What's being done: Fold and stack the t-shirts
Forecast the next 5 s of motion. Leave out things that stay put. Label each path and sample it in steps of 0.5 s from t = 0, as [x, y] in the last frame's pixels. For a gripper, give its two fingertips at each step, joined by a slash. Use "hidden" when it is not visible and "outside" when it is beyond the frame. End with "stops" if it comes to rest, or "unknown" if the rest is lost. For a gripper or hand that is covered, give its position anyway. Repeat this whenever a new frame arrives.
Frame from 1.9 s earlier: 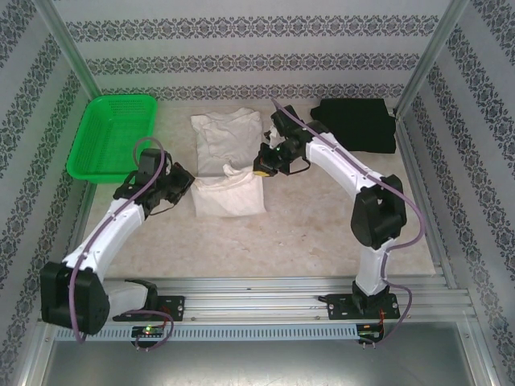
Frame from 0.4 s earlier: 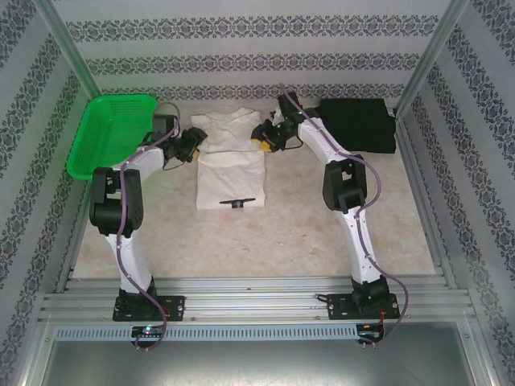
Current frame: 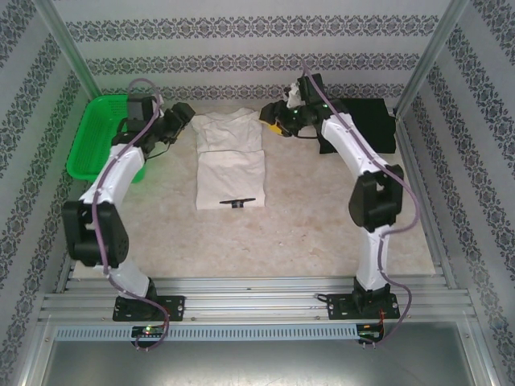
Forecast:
white t-shirt with black print: [230, 159] [230, 159] [230, 159] [230, 159] [230, 160] [226, 166] [223, 171] [224, 195] [223, 183] stops
robot's left gripper: [183, 127]/[193, 113] [190, 210]/[201, 200] [196, 213]/[205, 203] [198, 212]/[206, 203] [199, 209]/[207, 200] [204, 199]/[205, 197] [202, 203]/[202, 203] [193, 230]/[193, 230] [189, 216]/[189, 216] [188, 191]/[188, 191] [188, 180]/[188, 180]
robot's right gripper: [259, 120]/[268, 128] [257, 197]/[268, 203] [253, 202]/[263, 208] [253, 205]/[266, 212] [253, 204]/[265, 211] [256, 203]/[257, 204] [258, 200]/[259, 200] [252, 233]/[252, 233] [250, 196]/[251, 196] [250, 176]/[251, 176] [247, 162]/[247, 163]

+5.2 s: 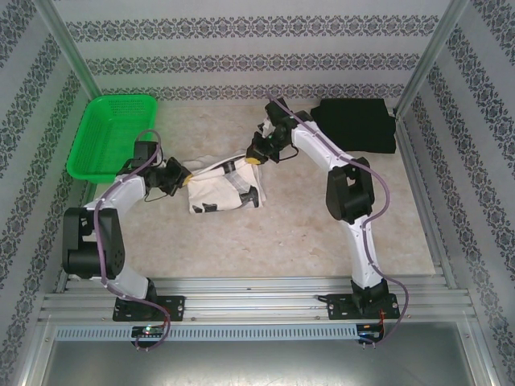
white t-shirt with black print: [224, 182] [223, 179] [221, 177] [220, 175] [220, 175] [218, 174] [215, 171] [215, 171] [215, 172] [217, 172] [234, 166]
robot's left gripper: [190, 176]/[190, 176] [190, 164]/[190, 164] [181, 160]/[189, 143] [181, 130]/[189, 120] [198, 160]/[200, 157] [194, 161]/[199, 156] [190, 139]/[202, 120] [184, 163]/[201, 146] [183, 176]/[201, 160] [178, 182]/[196, 167] [168, 182]/[185, 165]
robot's right gripper: [248, 160]/[249, 160] [248, 151]/[248, 151] [244, 137]/[250, 143] [251, 116]/[254, 119] [233, 147]/[233, 147] [235, 139]/[235, 140] [242, 130]/[251, 140] [243, 161]/[260, 166] [234, 169]/[253, 170] [240, 174]/[252, 173] [248, 171]/[249, 171]

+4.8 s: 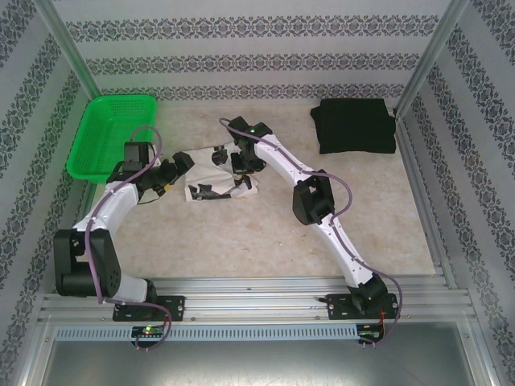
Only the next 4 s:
white t-shirt with black print: [220, 172] [257, 157] [284, 144] [322, 128] [337, 125] [347, 126] [352, 127] stops
robot's left gripper: [174, 181]/[192, 165] [163, 190]/[179, 172] [162, 197]/[179, 179] [162, 204]/[179, 185] [162, 205]/[179, 186] [160, 209]/[178, 191] [157, 203]/[175, 185] [142, 193]/[165, 180] [143, 192]/[169, 187]
robot's right gripper: [244, 173]/[245, 173] [277, 155]/[278, 155] [303, 132]/[304, 132] [335, 111]/[337, 111] [364, 108]/[365, 108] [381, 117]/[383, 118] [382, 114]/[402, 125] [345, 153]/[373, 160] [336, 190]/[363, 192]

